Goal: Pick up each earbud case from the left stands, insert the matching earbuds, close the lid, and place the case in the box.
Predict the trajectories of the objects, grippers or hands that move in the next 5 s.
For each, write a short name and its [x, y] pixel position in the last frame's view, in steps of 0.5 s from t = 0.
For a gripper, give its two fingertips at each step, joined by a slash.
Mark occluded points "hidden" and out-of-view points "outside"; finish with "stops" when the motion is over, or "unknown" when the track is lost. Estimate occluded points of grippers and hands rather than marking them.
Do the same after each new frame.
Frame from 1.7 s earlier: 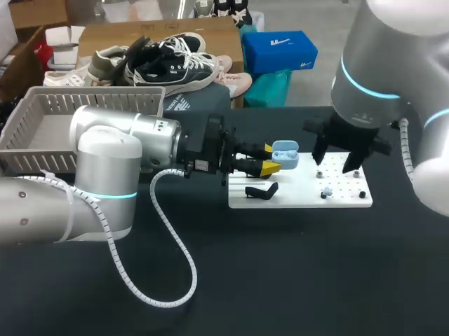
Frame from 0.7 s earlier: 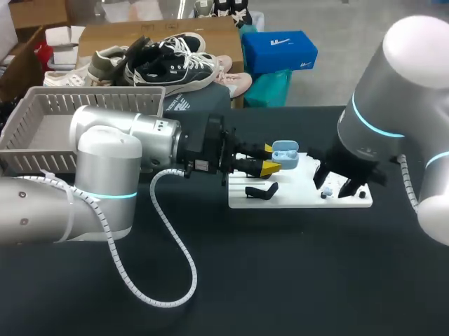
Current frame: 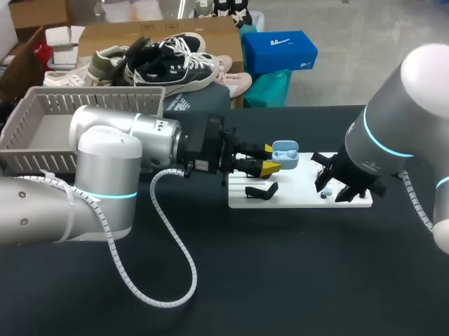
light blue earbud: [327, 192] [327, 192] [327, 192] [327, 192] [327, 192] [326, 191] [335, 183] hidden hidden hidden [286, 141]
robot's right gripper: [322, 191]/[337, 198] [323, 192]/[335, 198] [324, 191]/[334, 197] [324, 191]/[334, 197] [325, 192]/[333, 197] [325, 192]/[331, 195] [330, 183]/[336, 187] [338, 159]/[344, 162] [306, 140]/[313, 139] [286, 142]/[294, 141] [283, 143]/[290, 142]

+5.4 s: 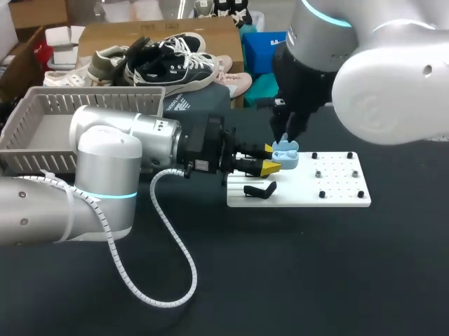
light blue earbud: [283, 139] [281, 147] [281, 148] [281, 150] [281, 152] [280, 153] [279, 154] [279, 154] [279, 154] [279, 154] hidden
robot's right gripper: [280, 139]/[287, 138] [277, 147]/[284, 146] [277, 148]/[284, 147] [277, 149]/[284, 148] [277, 151]/[284, 150] [277, 153]/[284, 151] [269, 151]/[286, 148] [273, 131]/[315, 129] [278, 131]/[322, 130] [290, 135]/[334, 135] [293, 142]/[338, 143]

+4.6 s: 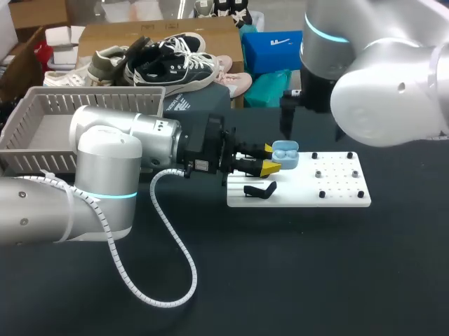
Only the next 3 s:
light blue earbud case: [285, 155] [285, 157] [282, 157] [263, 150] [218, 138] [166, 121] [124, 114]
robot's left gripper: [280, 157]/[279, 166] [280, 157]/[279, 166] [280, 157]/[279, 166] [261, 150]/[261, 158] [213, 140]/[215, 148] [159, 122]/[163, 130] [113, 120]/[119, 126]
robot's right gripper: [291, 137]/[335, 137] [293, 142]/[338, 142] [293, 129]/[338, 131] [313, 128]/[358, 133] stops

